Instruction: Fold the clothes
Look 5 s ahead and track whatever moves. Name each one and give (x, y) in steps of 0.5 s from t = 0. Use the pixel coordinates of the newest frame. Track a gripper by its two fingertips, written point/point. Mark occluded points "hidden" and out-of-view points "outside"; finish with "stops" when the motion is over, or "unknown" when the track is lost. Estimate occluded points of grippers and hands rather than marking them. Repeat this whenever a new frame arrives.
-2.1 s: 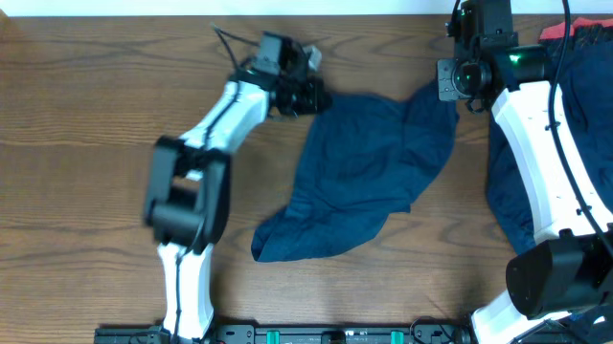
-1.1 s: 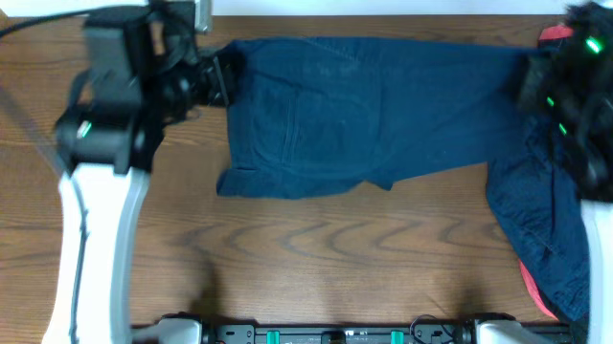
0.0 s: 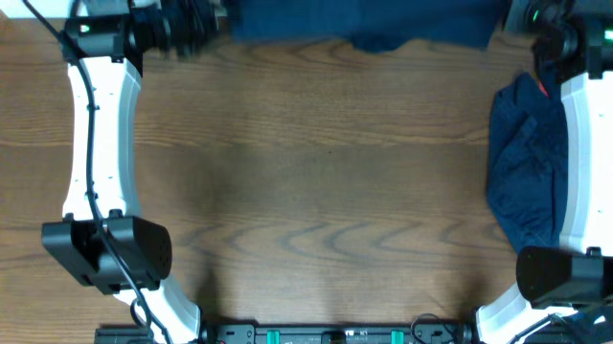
navy blue shorts: (369, 17) (371, 76) (372, 108) (372, 108) (372, 108) (372, 109) (368, 117) (353, 142) (340, 161) (332, 163) (329, 172)
robot's left gripper: (237, 20)/(237, 19) (235, 163)/(235, 163) (278, 185)/(291, 182) (324, 195)/(348, 188) (342, 218)/(371, 199) (346, 212)/(369, 187) (340, 216)/(341, 215) (281, 236)/(282, 235) (264, 257)/(265, 257) (249, 247)/(253, 246) (233, 241)/(251, 238)
robot's right gripper: (532, 2)/(532, 2) (510, 140)/(510, 140) (498, 154)/(498, 154) (499, 153)/(499, 153) (499, 153)/(499, 153) (499, 152)/(499, 152) (500, 155)/(500, 155) (483, 189)/(483, 189) (472, 228)/(472, 228) (464, 231)/(466, 232) (462, 230)/(480, 232)

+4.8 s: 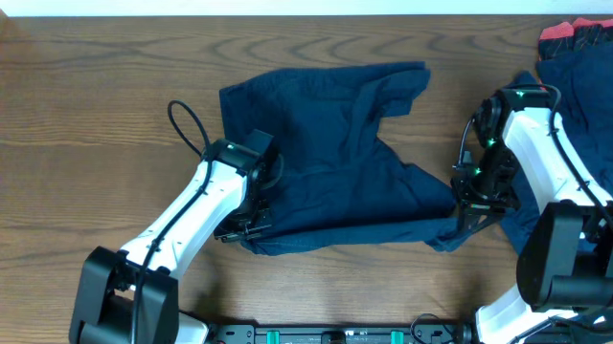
navy blue shorts: (328, 161) (331, 185) (331, 185) (331, 185) (331, 185) (331, 185) (332, 186) (338, 187) stops
robot's left gripper: (241, 239)/(247, 238) (226, 248)/(247, 245) (252, 189)/(277, 183) (249, 127)/(273, 120) (249, 127)/(270, 121) (249, 129)/(270, 123) (249, 130)/(270, 124) (249, 132)/(267, 127) stops
robot's right gripper: (461, 230)/(471, 231) (467, 230)/(487, 233) (430, 159)/(454, 164) (417, 87)/(444, 92) (419, 94)/(446, 99) (411, 99)/(433, 103) (401, 81)/(416, 82) (434, 103)/(434, 103) (478, 69)/(482, 70) (464, 130)/(468, 131) (429, 117)/(449, 118)

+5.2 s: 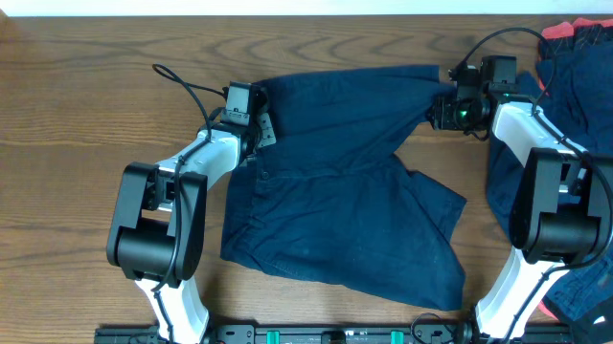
robot's left gripper: (250, 133)/(267, 129) (250, 133)/(267, 129) (250, 134)/(267, 129) (250, 135)/(268, 130) (236, 143)/(256, 138) (226, 173)/(254, 165) (249, 185)/(274, 180) (264, 183)/(274, 181) (265, 182)/(274, 181) (267, 185)/(276, 183) (275, 185)/(275, 185)
robot's right gripper: (429, 113)/(449, 114) (418, 106)/(439, 105) (428, 120)/(428, 120) (468, 161)/(472, 162) (479, 161)/(486, 162) (433, 166)/(439, 166) (428, 184)/(434, 184) (429, 186)/(435, 187) (429, 187)/(435, 187) (429, 188)/(435, 189) (436, 197)/(443, 198)

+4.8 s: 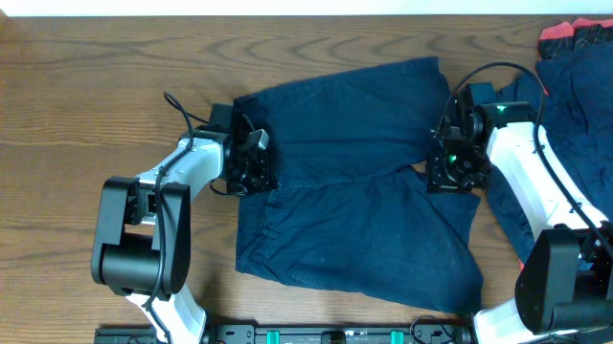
navy blue shorts: (354, 183) (346, 184) (336, 184) (327, 183) (325, 182) stops
robot's left gripper: (276, 186)/(277, 186) (263, 169)/(264, 169) (249, 166)/(250, 166) (242, 171)/(243, 171) (240, 171)/(241, 171) (235, 173)/(236, 173) stops
robot's right gripper: (430, 189)/(436, 190) (458, 205)/(466, 207) (455, 225)/(461, 226) (441, 226)/(446, 228) (432, 217)/(436, 219) (435, 231)/(435, 231) (443, 219)/(443, 219) (455, 211)/(455, 211) (445, 206)/(445, 206) (441, 200)/(441, 200) (438, 200)/(438, 200)

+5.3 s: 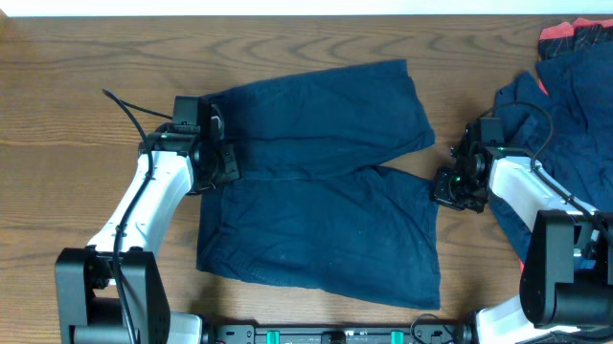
robot's left gripper: (228, 174)/(229, 174) (208, 172)/(208, 171) (209, 177)/(211, 177) (203, 194)/(214, 190) (197, 195)/(212, 189) (193, 222)/(224, 209) (200, 280)/(229, 260) (219, 274)/(225, 268) (221, 274)/(222, 273) stops
robot's right gripper: (438, 200)/(438, 200) (439, 200)/(439, 200) (440, 201)/(440, 201) (440, 201)/(440, 201) (454, 196)/(460, 198) (474, 184)/(482, 187) (479, 195)/(491, 199) (477, 203)/(488, 207) (462, 225)/(472, 228) (409, 263)/(423, 269) (389, 266)/(411, 301)

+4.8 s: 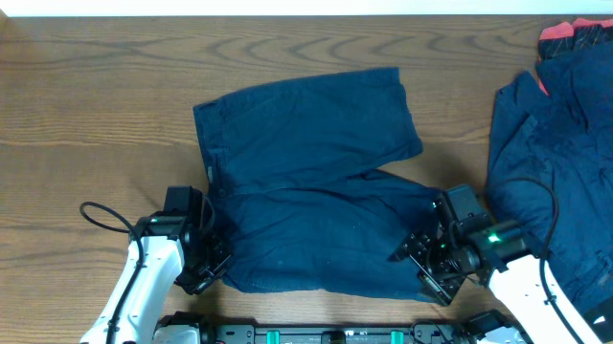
robot's right gripper: (390, 259)/(417, 290) (386, 262)/(408, 309) (394, 280)/(418, 328) (392, 284)/(418, 331) (404, 277)/(422, 325) (407, 286)/(419, 326) (407, 292)/(417, 324) (403, 291)/(416, 322) (389, 259)/(405, 289) (413, 282)/(430, 311) (407, 269)/(419, 292)

